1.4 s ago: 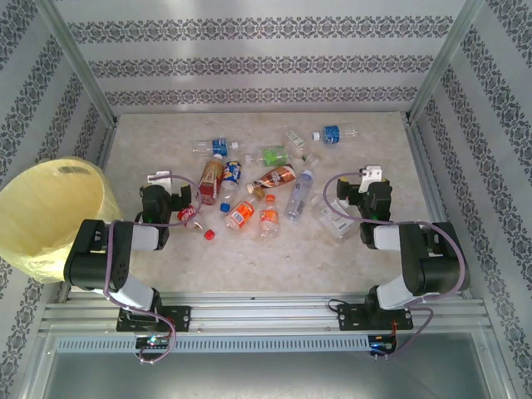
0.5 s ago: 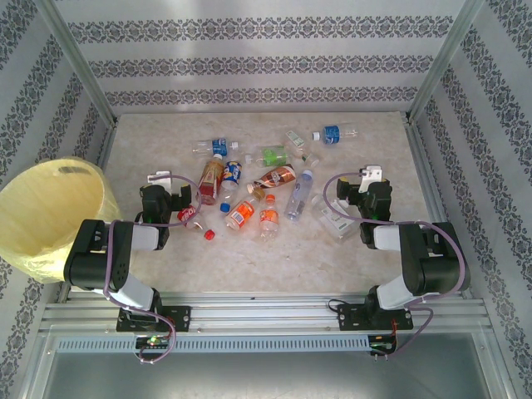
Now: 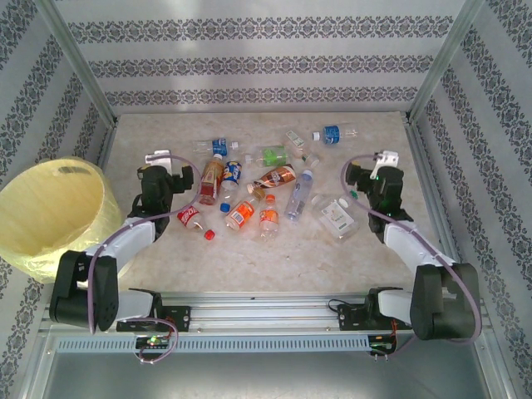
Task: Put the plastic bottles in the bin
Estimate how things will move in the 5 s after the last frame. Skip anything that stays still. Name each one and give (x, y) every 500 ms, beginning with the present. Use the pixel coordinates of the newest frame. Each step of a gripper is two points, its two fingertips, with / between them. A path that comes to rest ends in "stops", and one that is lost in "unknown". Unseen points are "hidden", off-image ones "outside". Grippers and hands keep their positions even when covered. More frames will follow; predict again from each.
square clear bottle with white label: (335, 217) (335, 217) (335, 217) (336, 217) (337, 216) (318, 186) (293, 164) (275, 158) (261, 154) (213, 144) (116, 123)
robot's left gripper: (153, 167)/(184, 166) (184, 174)/(212, 167) (187, 188)/(213, 177) (187, 191)/(213, 180) (187, 192)/(213, 181) (213, 181)/(234, 173) (260, 168)/(277, 169) (262, 160)/(281, 161) (267, 158)/(278, 159) (215, 141)/(231, 140) (88, 129)/(112, 122)
robot's right gripper: (356, 164)/(386, 169) (334, 187)/(362, 195) (326, 216)/(353, 210) (329, 224)/(354, 214) (330, 235)/(350, 223) (319, 208)/(337, 196) (283, 186)/(301, 175) (270, 182)/(287, 171) (264, 184)/(286, 167) (299, 156)/(328, 149) (328, 147)/(356, 155)

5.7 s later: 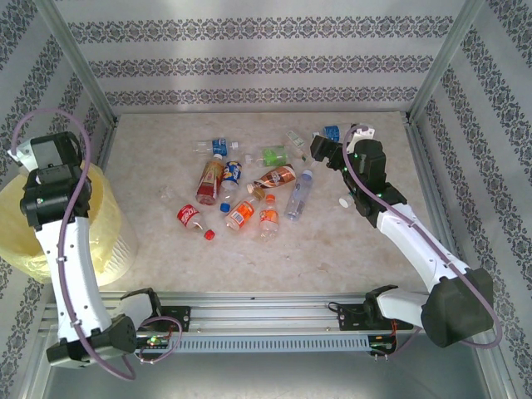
clear bottle with green neck band: (361, 190) (361, 190) (361, 190) (361, 190) (361, 190) (361, 190) (361, 190) (361, 190) (360, 187) (359, 185) (325, 158)
robot's left gripper: (42, 188)/(60, 175) (62, 179)/(77, 167) (64, 174)/(78, 161) (59, 192)/(81, 168) (79, 169)/(111, 144) (191, 166)/(223, 159) (209, 179)/(238, 173) (212, 179)/(241, 175) (213, 172)/(242, 167) (216, 165)/(244, 160) (230, 167)/(254, 163)
robot's right gripper: (318, 138)/(346, 144) (318, 140)/(345, 146) (318, 140)/(345, 146) (318, 142)/(345, 147) (320, 143)/(348, 148) (325, 161)/(352, 170) (345, 187)/(368, 202) (342, 190)/(358, 202) (343, 190)/(352, 197) (344, 186)/(353, 193) (320, 172)/(331, 174)

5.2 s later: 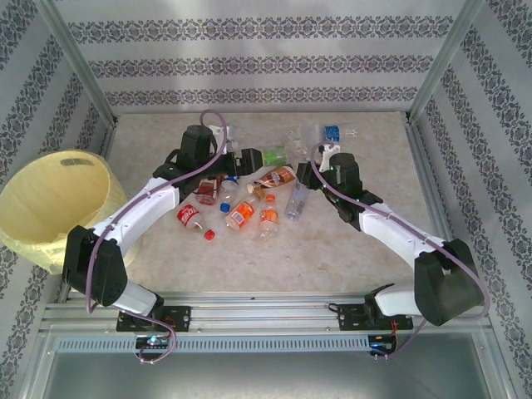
clear bottle with green neck band: (312, 148) (278, 147) (264, 148) (261, 147) (235, 141) (188, 151) (108, 158) (35, 173) hidden hidden hidden
robot's left gripper: (241, 160)/(262, 159) (252, 145)/(270, 144) (251, 137)/(266, 134) (252, 135)/(263, 132) (225, 130)/(237, 125) (171, 134)/(188, 130) (87, 133)/(112, 126) (28, 176)/(51, 164) (26, 213)/(46, 201) (25, 216)/(51, 199) (48, 200)/(80, 176)
robot's right gripper: (300, 165)/(311, 165) (270, 164)/(279, 162) (260, 171)/(269, 167) (255, 172)/(268, 164) (269, 160)/(290, 147) (291, 146)/(318, 148) (291, 143)/(317, 146) (291, 139)/(317, 143) (290, 133)/(316, 136) (290, 135)/(317, 138) (297, 150)/(324, 157)

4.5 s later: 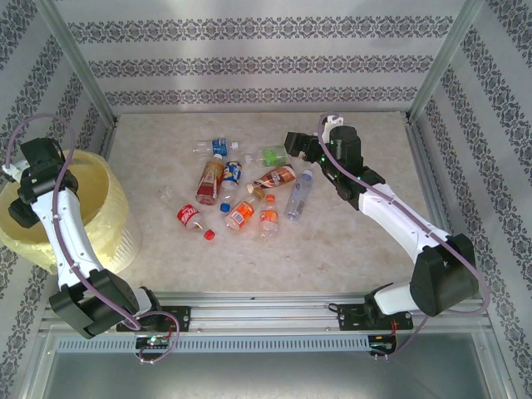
blue-tinted water bottle: (299, 195) (299, 195) (299, 195) (299, 195) (300, 195) (301, 195) (304, 183) (301, 164) (282, 155) (265, 155) (260, 154)
robot's left gripper: (25, 216)/(51, 199) (47, 201)/(79, 176) (104, 168)/(135, 148) (154, 148)/(178, 135) (173, 152)/(196, 142) (200, 155)/(224, 149) (210, 153)/(234, 149) (220, 153)/(243, 150) (247, 158)/(266, 155) (257, 153)/(275, 147) (262, 151)/(273, 147)
robot's right gripper: (290, 135)/(317, 138) (297, 150)/(323, 156) (306, 177)/(331, 189) (292, 195)/(314, 204) (289, 203)/(310, 209) (291, 203)/(306, 207) (295, 197)/(308, 200) (295, 179)/(307, 181) (275, 173)/(285, 172) (256, 176)/(266, 173) (251, 177)/(266, 172)

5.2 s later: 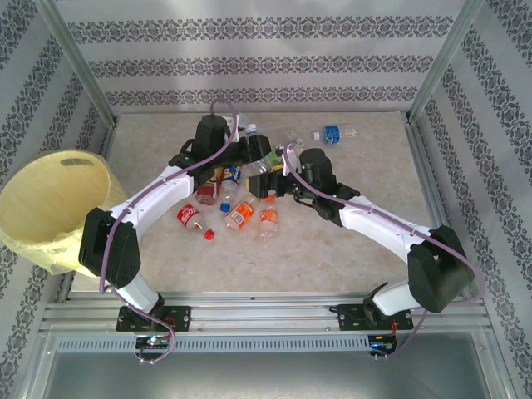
blue-tinted water bottle: (259, 154) (219, 150) (180, 145) (140, 141) hidden hidden hidden hidden hidden (63, 208) (63, 208)
robot's left gripper: (261, 150)/(272, 146) (246, 148)/(258, 145) (195, 134)/(211, 131) (120, 122)/(144, 119) (43, 144)/(69, 135) (35, 196)/(57, 184) (33, 214)/(67, 189) (69, 188)/(97, 161) (134, 160)/(160, 143) (193, 156)/(218, 145) (199, 157)/(223, 146)
robot's right gripper: (248, 179)/(267, 172) (270, 166)/(292, 161) (284, 161)/(308, 162) (283, 163)/(307, 164) (280, 159)/(304, 161) (274, 154)/(297, 156) (271, 153)/(294, 156) (293, 153)/(316, 161) (301, 153)/(327, 157) (298, 156)/(322, 154) (302, 157)/(319, 151)

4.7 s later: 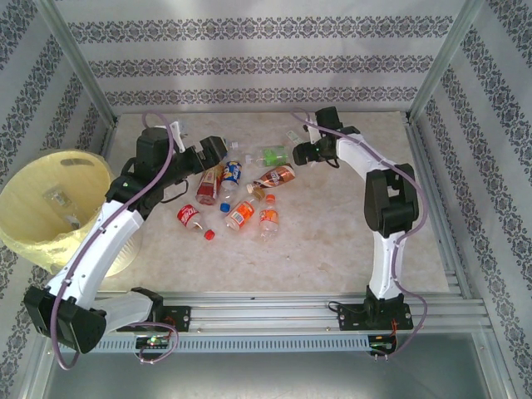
clear tea bottle with picture label: (300, 145) (300, 145) (302, 145) (307, 136) (300, 138) (284, 150) (268, 162) (261, 168) (258, 170) (250, 169) (223, 164)
robot's left gripper: (199, 156)/(223, 146) (193, 160)/(218, 150) (188, 158)/(213, 146) (195, 159)/(220, 148) (211, 160)/(234, 150) (243, 165)/(263, 156) (245, 161)/(266, 151) (246, 157)/(265, 148) (251, 157)/(264, 151) (240, 154)/(253, 148) (213, 146)/(229, 140)
robot's right gripper: (299, 158)/(320, 154) (303, 159)/(318, 152) (305, 164)/(315, 159) (308, 157)/(318, 154) (293, 164)/(304, 164) (266, 183)/(275, 182) (259, 188)/(267, 186) (257, 190)/(264, 188) (254, 193)/(267, 188) (270, 178)/(290, 168) (300, 159)/(324, 157)

